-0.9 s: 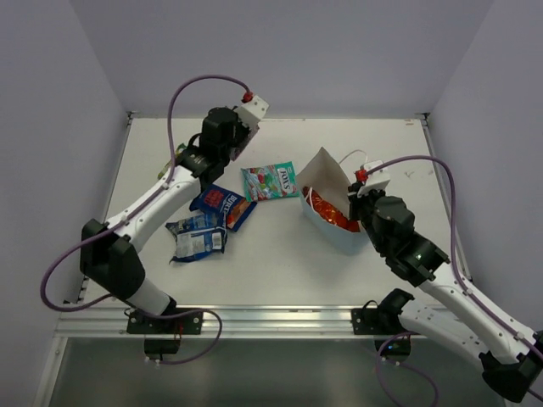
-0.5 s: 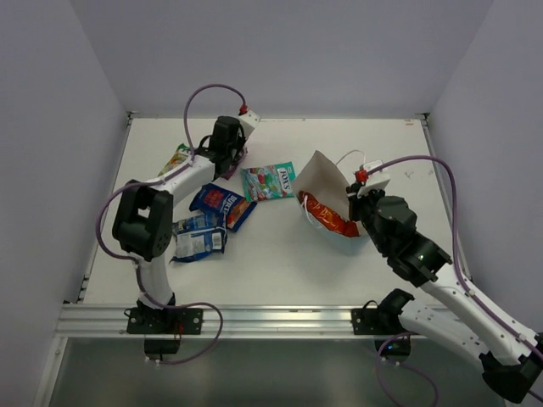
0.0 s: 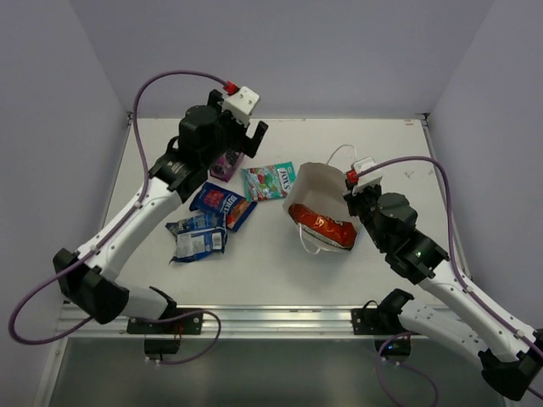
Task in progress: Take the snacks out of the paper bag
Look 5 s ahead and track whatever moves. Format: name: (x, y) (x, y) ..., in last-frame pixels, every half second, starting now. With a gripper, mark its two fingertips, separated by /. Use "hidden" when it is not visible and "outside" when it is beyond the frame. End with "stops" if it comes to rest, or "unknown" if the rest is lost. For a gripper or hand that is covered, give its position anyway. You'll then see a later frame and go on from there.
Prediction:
red chip bag: (322, 226) (317, 207) (321, 219) (320, 217) (319, 215) (319, 215) (318, 214) (318, 212) (311, 203) (295, 180) (273, 139)
light blue paper bag: (323, 208) (316, 202) (313, 209) (310, 209) (312, 208) (311, 208) (308, 212) (306, 213) (311, 205) (333, 196) (347, 192)
robot's left gripper: (232, 110)/(261, 130) (297, 156)/(304, 191) (309, 191)/(309, 220) (312, 202)/(310, 230) (305, 200)/(305, 228) (304, 195)/(305, 223) (306, 201)/(302, 226) (307, 215)/(307, 215) (304, 198)/(304, 198) (287, 186)/(287, 186) (246, 137)/(246, 137)
robot's right gripper: (347, 179)/(347, 179) (336, 169)/(337, 168) (330, 171)/(331, 171) (331, 177)/(332, 177) (330, 182)/(330, 182) (328, 184)/(328, 184) (323, 188)/(323, 187) (323, 190)/(324, 189) (328, 186)/(329, 185) (340, 185)/(340, 185) (360, 180)/(360, 180)

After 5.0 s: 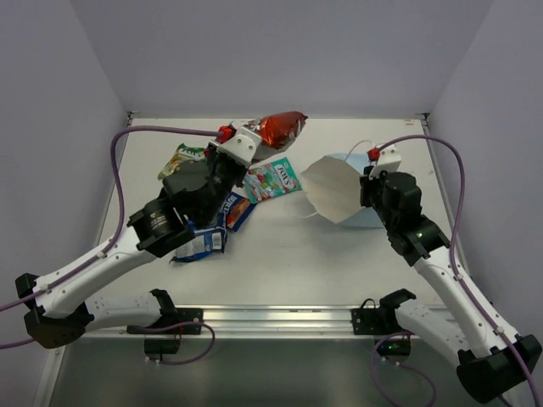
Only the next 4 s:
red chip bag: (271, 136) (273, 203) (273, 219) stops
light blue paper bag: (348, 192) (360, 186) (362, 178) (365, 170) (371, 170) (390, 167) stops
robot's left gripper: (247, 141)/(247, 141) (261, 204)/(261, 204) (267, 216)/(271, 217) (261, 201)/(286, 210) (237, 171)/(267, 180) (213, 166)/(247, 173) (155, 144)/(196, 145) (80, 173)/(124, 167) (90, 185)/(133, 180)
robot's right gripper: (362, 178)/(363, 178) (378, 169)/(379, 169) (381, 159)/(382, 159) (386, 150)/(389, 152) (385, 141)/(408, 152) (403, 141)/(434, 154) (441, 146)/(484, 156) (459, 206)/(509, 207) (450, 205)/(498, 207)

